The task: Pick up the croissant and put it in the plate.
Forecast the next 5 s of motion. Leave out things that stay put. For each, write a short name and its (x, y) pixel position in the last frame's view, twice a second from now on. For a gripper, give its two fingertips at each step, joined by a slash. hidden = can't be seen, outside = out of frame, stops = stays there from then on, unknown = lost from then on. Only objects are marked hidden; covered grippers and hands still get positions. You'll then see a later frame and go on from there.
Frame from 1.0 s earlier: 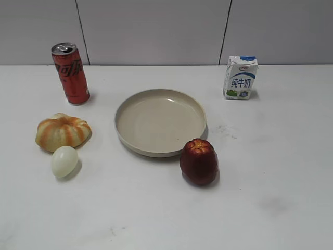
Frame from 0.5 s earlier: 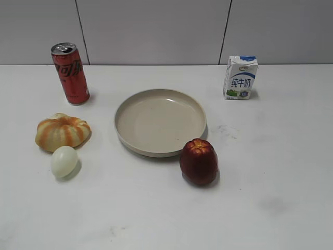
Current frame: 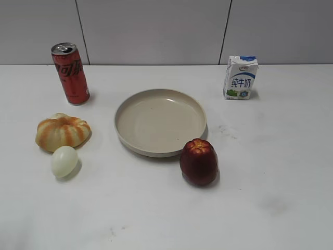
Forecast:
orange-striped croissant: (63, 132) (63, 132) (63, 132) (85, 105) (108, 78) (140, 95) (160, 124) stops
robot's left gripper: outside outside/(13, 95) (39, 133)/(66, 131) (55, 137)/(62, 136) (78, 82)/(85, 81) (142, 92)/(148, 91) (141, 120)/(165, 121) (97, 65)/(124, 71) outside outside outside

